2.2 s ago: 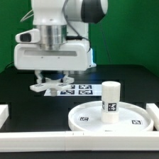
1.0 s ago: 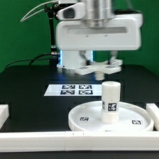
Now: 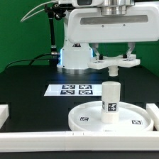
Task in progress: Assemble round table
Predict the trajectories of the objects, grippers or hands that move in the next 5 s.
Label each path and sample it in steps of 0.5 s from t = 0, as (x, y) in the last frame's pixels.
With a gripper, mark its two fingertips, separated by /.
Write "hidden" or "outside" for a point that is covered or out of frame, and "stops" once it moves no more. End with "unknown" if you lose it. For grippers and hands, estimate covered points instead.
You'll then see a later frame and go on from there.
white cross-shaped table base: (114, 63) (113, 67) (111, 71) (111, 75) (112, 79) stops
gripper: (103, 62)/(123, 62) (103, 64)/(123, 64) (100, 70)/(120, 70) (101, 72)/(120, 72) (101, 79)/(121, 79) (100, 79)/(120, 79) (100, 79)/(120, 79) (100, 79)/(120, 80) (104, 78)/(119, 81) (107, 78)/(117, 82) (111, 78)/(113, 82)

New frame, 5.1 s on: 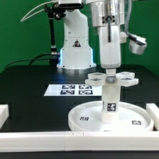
gripper: (112, 78)/(111, 82) (115, 78)/(107, 82) (116, 71)/(107, 76) (114, 70)/(110, 75) (110, 70)/(125, 73) (104, 71)/(130, 73) (103, 73)/(133, 72) (101, 75)/(129, 73) (105, 76)/(125, 72) (106, 77)/(119, 73) (107, 79)/(118, 73)

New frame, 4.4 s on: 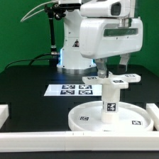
white cross-shaped table base: (111, 80) (111, 80) (111, 80) (111, 80) (110, 80) (108, 80) (107, 80) (107, 80) (108, 80) (109, 80) (109, 81)
white cylindrical table leg: (111, 103) (111, 103) (111, 103) (110, 102) (109, 102) (107, 101) (106, 101) (106, 101) (107, 101) (107, 101) (108, 102)
white round tabletop: (111, 120) (111, 120) (111, 120) (111, 119) (110, 119) (107, 118) (106, 118) (106, 118) (107, 118) (108, 118) (108, 118)
gripper: (106, 77)/(120, 73) (107, 78)/(118, 73) (105, 81)/(117, 76) (104, 83)/(116, 77) (105, 82)/(114, 78) (98, 81)/(114, 78) (96, 80)/(115, 79) (98, 79)/(116, 80) (101, 79)/(115, 82) (104, 78)/(114, 83) (108, 79)/(110, 84)

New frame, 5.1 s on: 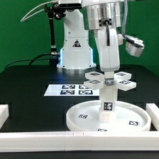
gripper: (109, 79)/(110, 84) (116, 80)/(108, 84) (116, 80)/(107, 84) (121, 71)/(109, 76) (122, 68)/(112, 72) (115, 70)/(123, 73) (109, 71)/(128, 72) (106, 71)/(135, 70) (103, 72)/(133, 69) (99, 73)/(123, 69) (101, 74)/(116, 69)

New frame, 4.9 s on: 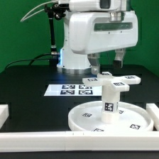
white cylindrical table leg: (111, 103) (111, 103) (111, 103) (110, 103) (110, 103) (108, 102) (107, 102) (110, 102) stops
white round tabletop: (111, 120) (111, 120) (111, 120) (111, 120) (110, 120) (109, 119) (108, 119) (110, 119) stops
gripper: (99, 73)/(116, 69) (107, 77)/(117, 71) (105, 79)/(116, 73) (105, 81)/(117, 75) (103, 83)/(115, 76) (103, 82)/(112, 78) (102, 82)/(113, 78) (103, 80)/(121, 79) (102, 80)/(122, 80) (103, 79)/(121, 81) (105, 79)/(119, 82)

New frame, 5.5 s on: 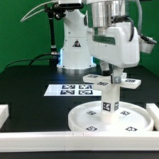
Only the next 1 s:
gripper: (107, 79)/(115, 83) (112, 79)/(112, 83) (115, 78)/(109, 84)

